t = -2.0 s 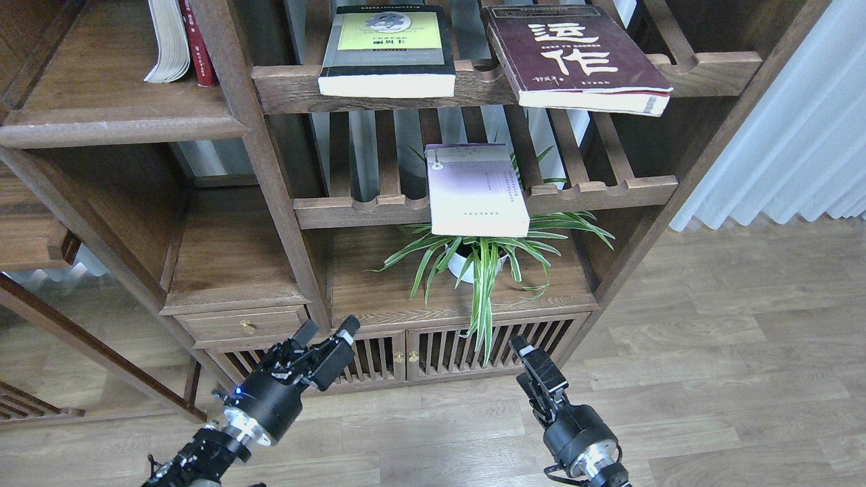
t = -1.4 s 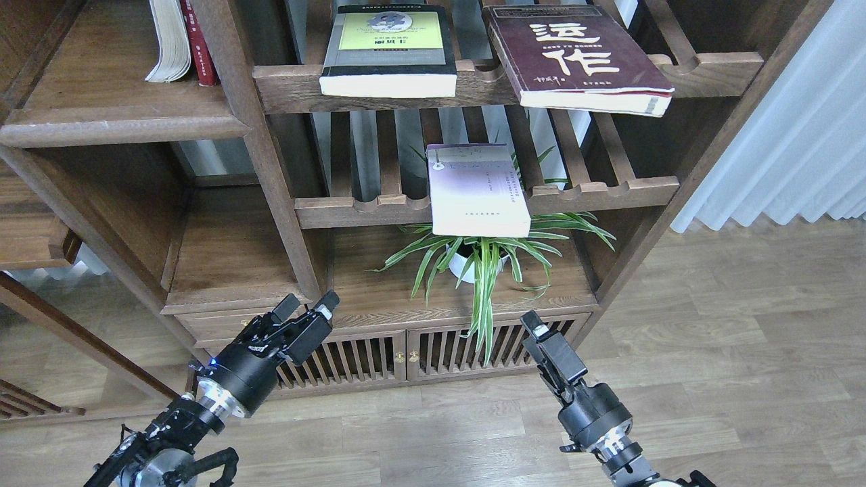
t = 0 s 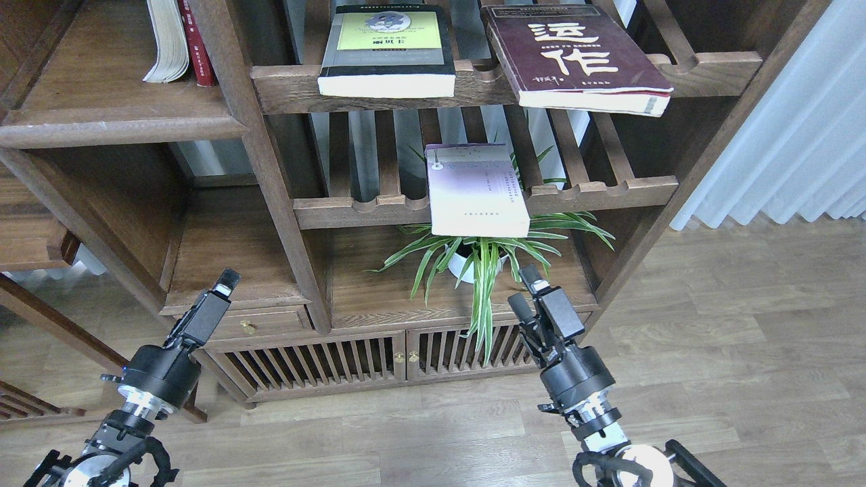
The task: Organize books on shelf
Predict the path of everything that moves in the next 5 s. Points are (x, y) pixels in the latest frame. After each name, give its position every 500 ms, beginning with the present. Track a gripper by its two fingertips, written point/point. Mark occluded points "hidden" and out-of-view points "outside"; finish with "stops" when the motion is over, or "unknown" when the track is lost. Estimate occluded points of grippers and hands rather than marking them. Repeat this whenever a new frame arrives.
pale lavender book: (478, 189) (478, 189) (478, 189) (478, 189) (478, 189) (477, 189) (459, 203) (431, 226) (416, 312) (386, 367) (365, 414)
robot's left gripper: (202, 260)/(257, 296) (160, 270)/(220, 302) (145, 278)/(206, 309) (143, 277)/(205, 307) (139, 275)/(202, 305) (132, 277)/(195, 306) (125, 289)/(189, 316) (129, 319)/(193, 342) (189, 339)/(246, 362) (280, 359)/(329, 389) (331, 377)/(359, 395)
robot's right gripper: (540, 271)/(486, 295) (480, 283)/(428, 313) (497, 242)/(446, 262) (507, 230)/(458, 245) (509, 213)/(459, 229) (506, 214)/(477, 223) (485, 210)/(483, 211) (447, 255)/(445, 255) (454, 385)/(453, 387) (411, 400)/(409, 401) (391, 428)/(390, 430)

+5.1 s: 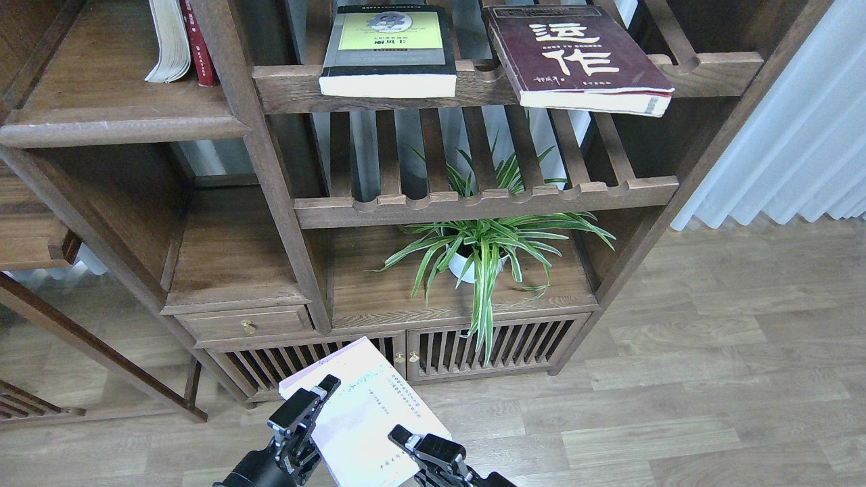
pale lavender book: (363, 421) (352, 416) (341, 411) (333, 410) (310, 398) (233, 341) (227, 368) (171, 347) (104, 289) (76, 153) (71, 54)
robot's left gripper: (345, 384)/(356, 390) (332, 390)/(333, 390) (301, 375)/(302, 375) (295, 374)/(296, 375) (287, 378)/(288, 378) (203, 313)/(204, 313) (201, 341)/(202, 342) (140, 332)/(142, 333) (62, 272)/(64, 273) (19, 137)/(20, 137) outside
robot's right gripper: (389, 438)/(388, 440) (394, 436)/(376, 458) (418, 424)/(378, 477) (416, 423)/(376, 476) (415, 422)/(375, 475) (420, 425)/(380, 477) (421, 426)/(381, 477) (421, 419)/(381, 470) (424, 416)/(385, 465) (423, 408)/(385, 457) (422, 404)/(384, 453)

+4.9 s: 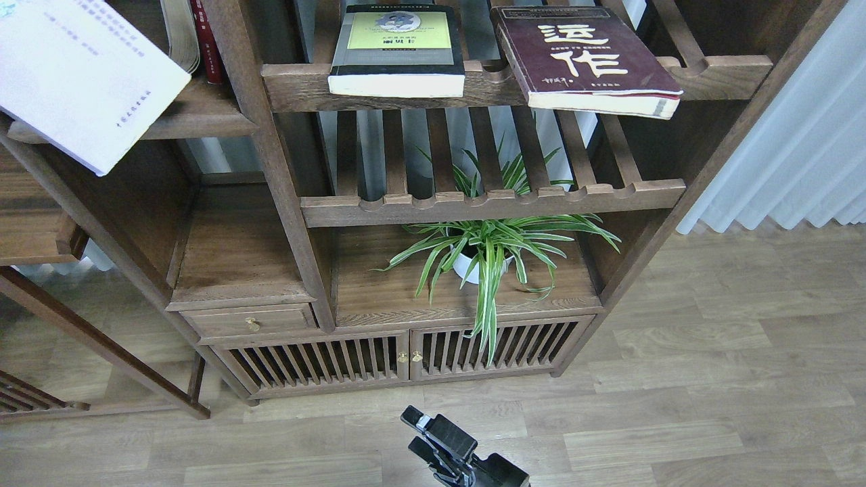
pale lavender book: (72, 64) (69, 30) (59, 8) (77, 5) (95, 1) (106, 6) (123, 38) (127, 46) stops
robot's left gripper: outside outside outside outside outside outside outside outside outside/(30, 16) (156, 123)/(217, 177) (208, 230)/(262, 273)
robot's right gripper: (422, 406)/(384, 455) (419, 402)/(381, 451) (426, 376)/(386, 421) (438, 352)/(396, 393) (449, 333)/(406, 370) (458, 322)/(413, 356) (464, 316)/(419, 349) (478, 296)/(431, 327) (487, 263)/(440, 298) (525, 221)/(477, 259) (582, 110)/(520, 147)

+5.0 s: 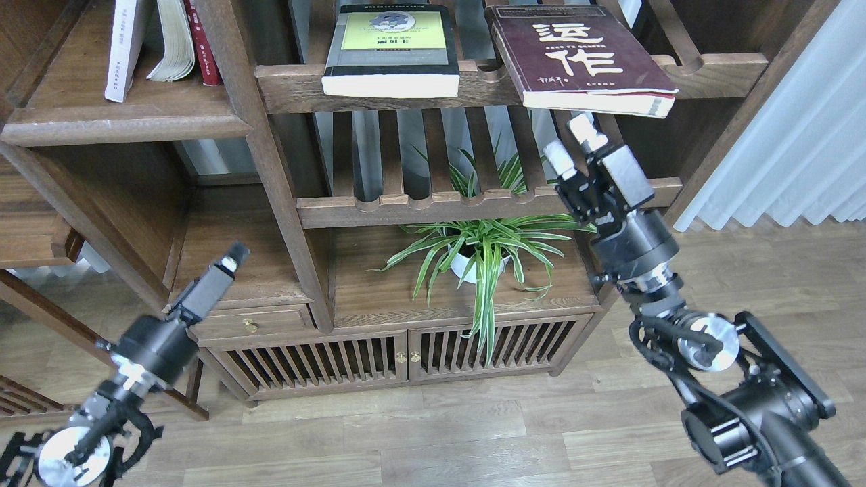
maroon book with white characters: (583, 58) (583, 58) (583, 57) (578, 69) (565, 266) (505, 345) (461, 397) (423, 422) (384, 446) (339, 429) (220, 404)
robot's left gripper: (209, 234)/(263, 276) (218, 240)/(271, 282) (210, 235)/(265, 276) (207, 238)/(262, 278) (210, 265)/(267, 300) (282, 344)/(335, 368) (302, 405)/(351, 436) (323, 428)/(367, 458) (351, 442)/(353, 443) (316, 410)/(316, 410) (206, 377)/(206, 377)
robot's right gripper: (585, 105)/(523, 142) (610, 71)/(544, 104) (595, 67)/(560, 78) (588, 93)/(586, 93) (578, 284)/(577, 284) (506, 399)/(505, 400) (474, 411)/(473, 412) (413, 455)/(412, 456) (406, 476)/(404, 478) (434, 459)/outside (443, 454)/outside

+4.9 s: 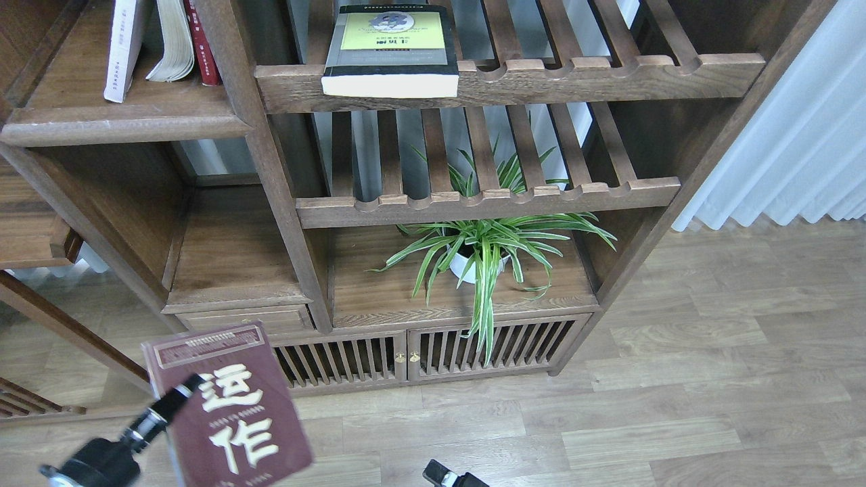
maroon book with white characters: (227, 411) (182, 362) (130, 238) (53, 107) (19, 16) (33, 3) (37, 2) (41, 1) hidden (54, 0) (61, 0)
robot's left gripper: (215, 380)/(215, 380) (149, 318)/(149, 318) (94, 174)/(94, 174) outside outside outside outside outside outside outside outside
robot's right gripper: (443, 455)/outside (457, 444)/outside (456, 431)/(420, 481) (456, 423)/(420, 473) (456, 415)/(420, 463) (458, 386)/(421, 430) (467, 316)/(426, 352) (489, 290)/(446, 320) (518, 272)/(473, 297) (519, 262)/(473, 286) (524, 259)/(478, 282)

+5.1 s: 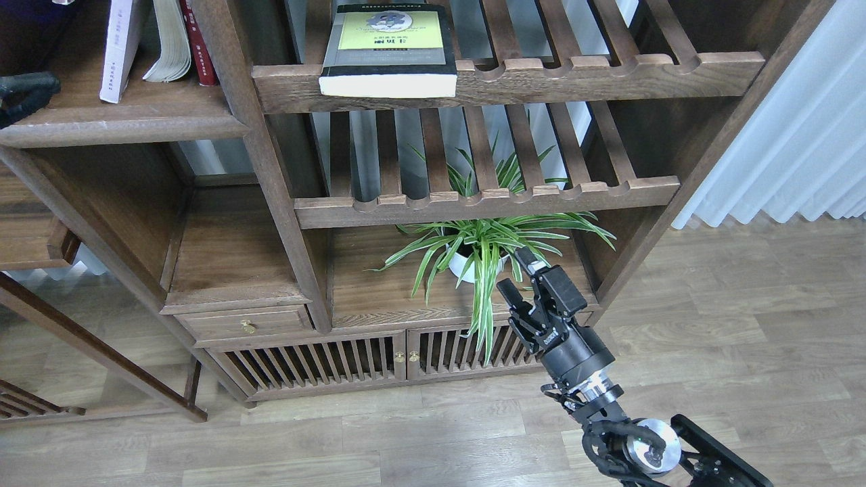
maroon book with white characters: (62, 0) (64, 0) (70, 24) (74, 43) stops
robot's right gripper: (525, 258)/(479, 281) (529, 256)/(483, 278) (531, 256)/(485, 278) (533, 255)/(487, 277) (537, 253)/(491, 276) (528, 249)/(482, 274) (512, 225)/(467, 254) (485, 218)/(440, 252) (444, 205)/(396, 242) (424, 163)/(370, 206) (398, 154)/(345, 200)

